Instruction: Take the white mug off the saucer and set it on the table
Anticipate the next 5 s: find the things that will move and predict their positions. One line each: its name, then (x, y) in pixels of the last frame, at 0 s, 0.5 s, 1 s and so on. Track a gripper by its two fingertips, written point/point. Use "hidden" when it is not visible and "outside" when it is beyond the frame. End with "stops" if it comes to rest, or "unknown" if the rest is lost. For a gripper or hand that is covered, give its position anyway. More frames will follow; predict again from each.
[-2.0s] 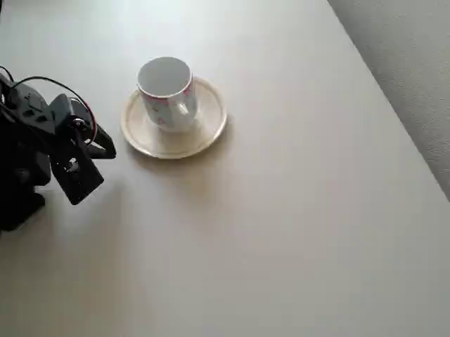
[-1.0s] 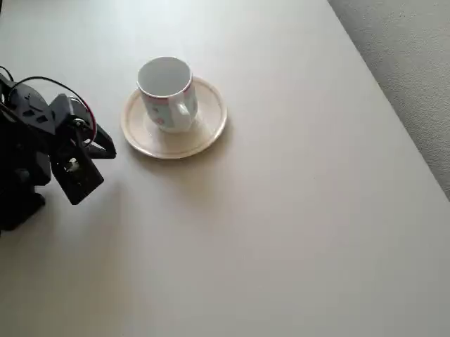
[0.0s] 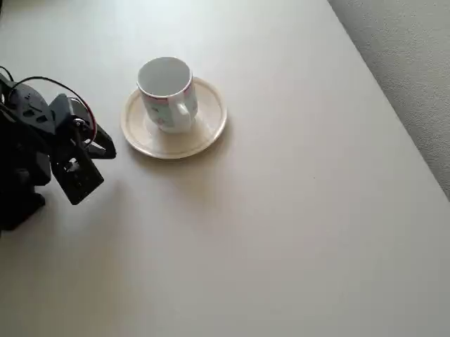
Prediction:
white mug with pink pattern: (168, 94) (168, 94) (168, 94) (168, 94) (168, 94) (170, 91) (169, 100) (164, 97) (169, 152) (175, 190) (175, 196)
black robot gripper: (115, 152)/(114, 157) (116, 121)/(108, 132) (116, 90)/(103, 108) (137, 78)/(115, 98) (159, 92)/(137, 113) (166, 103)/(155, 122) (160, 111)/(153, 120) (146, 106)/(141, 114) (154, 161)/(148, 169) (163, 199)/(157, 207) (166, 203)/(157, 214)

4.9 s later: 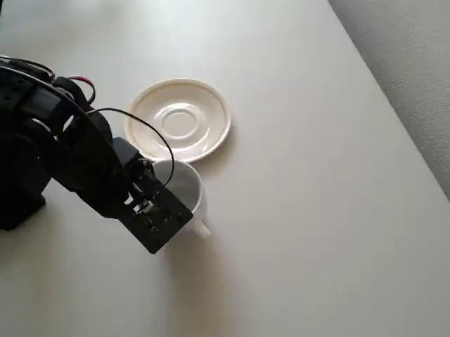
black robot gripper: (164, 205)/(157, 213) (174, 194)/(155, 218) (183, 172)/(155, 199) (125, 118)/(120, 127) (113, 138)/(111, 142) (115, 150)/(113, 154) stops

